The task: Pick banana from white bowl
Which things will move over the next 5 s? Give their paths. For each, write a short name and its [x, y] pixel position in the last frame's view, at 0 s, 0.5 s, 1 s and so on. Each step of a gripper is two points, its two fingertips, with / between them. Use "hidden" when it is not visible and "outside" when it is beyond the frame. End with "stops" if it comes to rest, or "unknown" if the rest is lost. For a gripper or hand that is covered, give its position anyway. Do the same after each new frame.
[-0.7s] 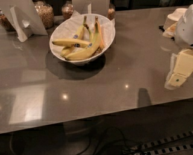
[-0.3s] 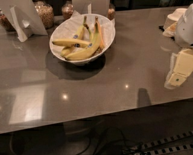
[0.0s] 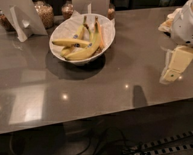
robot gripper: [163, 82]/[159, 29] [148, 69]/[144, 18] [136, 60]/[132, 10] [127, 53]/[122, 3] [119, 51]/[110, 1] [106, 46]/[92, 4] [99, 45]/[85, 10] [95, 46]/[82, 19] [93, 48]/[81, 25] [93, 51]/[82, 30] [93, 53]/[81, 33]

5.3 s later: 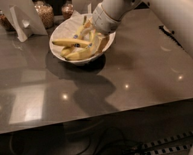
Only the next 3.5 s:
robot gripper: [93, 54]/[81, 35] [92, 55]/[80, 38] [93, 56]/[80, 40] [93, 56]/[81, 43] [93, 56]/[83, 44] [92, 56]/[83, 46] [91, 55]/[83, 45] [90, 54]/[82, 44]

